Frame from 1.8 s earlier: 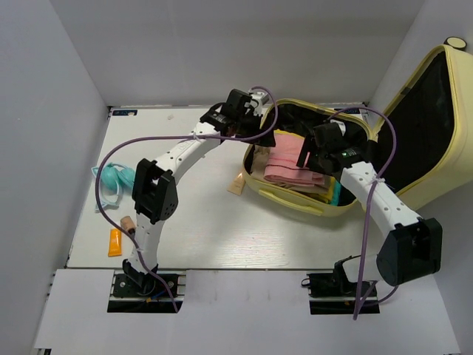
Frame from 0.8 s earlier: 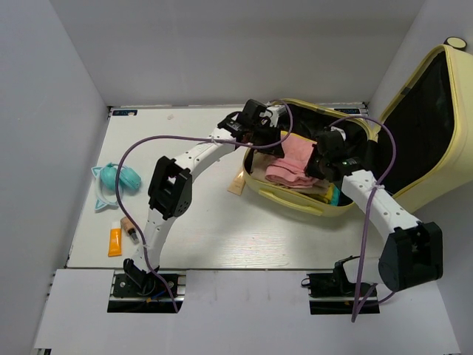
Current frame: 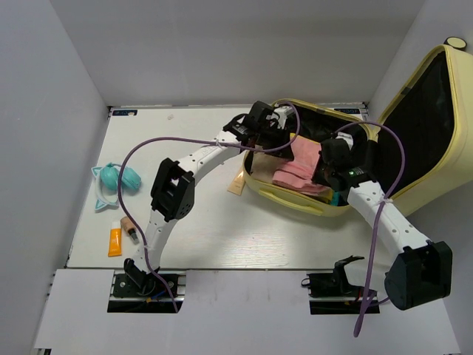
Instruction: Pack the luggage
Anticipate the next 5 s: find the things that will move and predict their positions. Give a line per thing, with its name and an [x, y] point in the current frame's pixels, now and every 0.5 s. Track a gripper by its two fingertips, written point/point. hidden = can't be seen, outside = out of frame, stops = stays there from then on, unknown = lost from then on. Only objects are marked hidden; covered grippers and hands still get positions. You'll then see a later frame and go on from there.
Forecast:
beige cosmetic tube: [238, 182] [238, 182] [238, 182] [238, 182] [238, 182] [238, 182] [238, 182] [238, 181] [235, 172] [228, 155] [242, 142]
robot's left gripper: [288, 156]/[293, 157] [267, 149]/[286, 156] [281, 160]/[292, 166] [284, 187]/[290, 191] [255, 156]/[274, 170] [213, 169]/[232, 176] [221, 175]/[239, 182] [228, 176]/[244, 181] [242, 178]/[243, 178] [218, 175]/[220, 175] [259, 126]/[260, 128]
robot's right gripper: [316, 175]/[320, 176] [313, 152]/[333, 157] [313, 162]/[315, 163] [310, 170]/[317, 173] [303, 134]/[326, 137] [288, 151]/[292, 151] [284, 147]/[295, 148] [293, 143]/[307, 144] [294, 147]/[310, 148] [297, 145]/[314, 148] [323, 144]/[343, 149]

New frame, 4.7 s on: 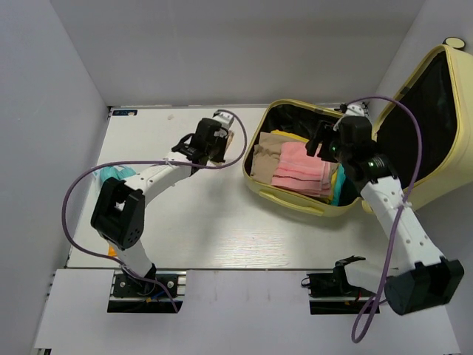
beige cosmetic tube: [225, 147] [256, 139] [273, 132] [273, 132] [273, 132] [273, 132] [273, 132] [273, 132] [273, 132] [273, 132] hidden
foundation bottle with dark cap: hidden hidden [130, 229] [130, 229] [130, 229] [133, 228] [140, 225] [150, 220] [193, 172] [220, 142] hidden
robot's left gripper: [223, 152]/[224, 153] [274, 113]/[279, 120] [257, 120]/[273, 134] [136, 183]/[161, 177] [119, 234]/[140, 220] [125, 228]/[145, 217] [131, 221]/[148, 213] [139, 224]/[155, 219] [157, 213]/[168, 211] [253, 125]/[261, 132] [285, 111]/[297, 130]
robot's right gripper: [308, 145]/[327, 148] [323, 141]/[344, 147] [313, 146]/[333, 150] [306, 149]/[327, 152] [300, 153]/[320, 156] [302, 153]/[323, 156] [306, 153]/[328, 157] [307, 158]/[329, 161] [306, 154]/[328, 158] [311, 149]/[334, 153] [314, 150]/[337, 154]

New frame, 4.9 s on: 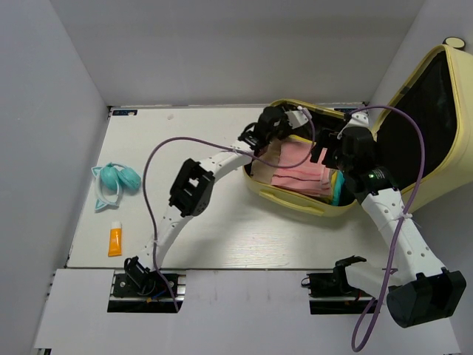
orange tube with white cap: [115, 240] [115, 240] [115, 240] [115, 240] [118, 235] [148, 211] [207, 162] [269, 117] [287, 124] stops
robot's left gripper: [281, 110]/[290, 125] [262, 97]/[280, 113] [134, 159]/[160, 152] [99, 239]/[119, 221] [110, 239]/[124, 225] [141, 214]/[149, 209] [208, 131]/[217, 132] [272, 104]/[281, 106] [275, 104]/[297, 104] [179, 115]/[205, 111] [96, 218]/[114, 200]
robot's right gripper: [313, 150]/[336, 154] [313, 150]/[337, 154] [306, 154]/[329, 157] [299, 156]/[321, 160] [298, 151]/[319, 156] [290, 153]/[310, 156] [303, 165]/[324, 169] [314, 168]/[336, 175] [311, 169]/[333, 175] [310, 172]/[333, 175] [304, 168]/[327, 170]

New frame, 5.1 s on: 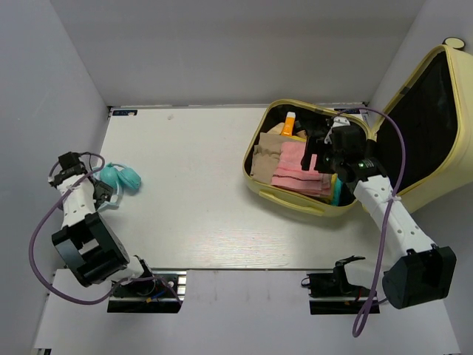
teal cat-ear headphones: [115, 185] [115, 185] [118, 179] [164, 165] [211, 160] [225, 162] [225, 165] [225, 156] [228, 156] [239, 179] [250, 191]
robot's left gripper: [93, 221]/[107, 202] [93, 216]/[103, 195] [99, 207]/[107, 194] [127, 183]/[137, 175] [190, 145]/[192, 145] [200, 142]/[216, 145] [204, 161]/[210, 163] [200, 161]/[202, 161] [211, 138]/[212, 139] [224, 160]/[225, 161] [238, 164]/[239, 166]
robot's right gripper: [302, 162]/[325, 163] [287, 149]/[309, 148] [280, 143]/[301, 143] [262, 149]/[281, 144] [240, 163]/[255, 152] [253, 160]/[273, 151] [258, 161]/[279, 153] [256, 163]/[275, 154] [251, 155]/[268, 141] [245, 163]/[258, 148] [238, 172]/[245, 167]

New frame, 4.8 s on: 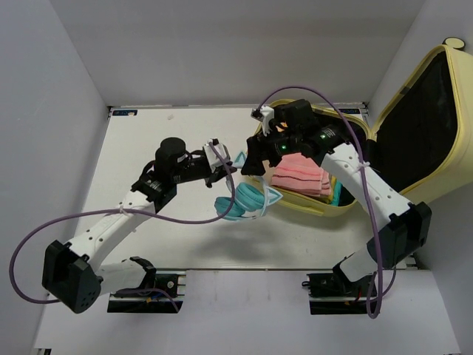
teal cat-ear headphones: [247, 192] [255, 189] [258, 172] [303, 125] hidden hidden hidden [319, 135] stops
yellow hard-shell suitcase: [362, 142] [362, 142] [362, 142] [362, 142] [362, 142] [362, 142] [362, 142] [362, 142] [361, 141] [358, 140] [327, 138]
robot's left gripper: [236, 166]/[236, 167] [243, 161]/[244, 163] [220, 129]/[242, 148] [172, 126]/[200, 131] [168, 142]/[193, 144] [179, 144]/[202, 146] [187, 134]/[210, 135] [213, 141]/[234, 143] [224, 146]/[244, 148] [224, 148]/[244, 150] [218, 148]/[239, 150]
robot's right gripper: [241, 171]/[254, 160] [240, 171]/[244, 169] [255, 157]/[261, 155] [297, 105]/[303, 99] [313, 117]/[316, 110] [319, 134]/[324, 119] [326, 86]/[348, 68] [415, 60]/[447, 50] [453, 81]/outside [453, 89]/[454, 89] [310, 81]/[321, 66]

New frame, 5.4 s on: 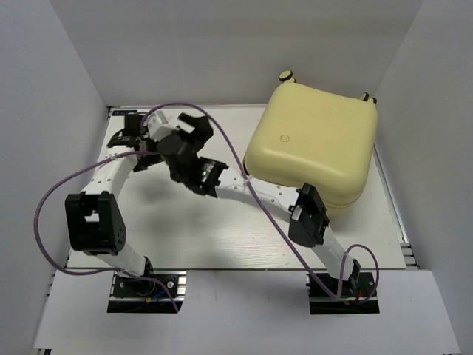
yellow hard-shell suitcase: [311, 146] [311, 146] [311, 146] [311, 146] [292, 142] [265, 128] stops
robot's left gripper: [149, 167]/[171, 159] [153, 176]/[175, 168] [192, 176]/[214, 175] [193, 180]/[215, 179] [173, 170]/[195, 163] [148, 173]/[172, 163] [183, 184]/[208, 185] [164, 165]/[184, 155] [187, 144]/[200, 134] [200, 140]/[203, 139] [199, 142]/[202, 140]
robot's right gripper: [191, 131]/[207, 116] [213, 138]/[236, 128] [351, 152]/[373, 164] [370, 188]/[386, 205] [321, 189]/[338, 196] [244, 199]/[257, 192] [292, 178]/[313, 177] [302, 182]/[318, 181] [295, 173]/[306, 172] [293, 165]/[306, 165] [300, 164]/[300, 164]

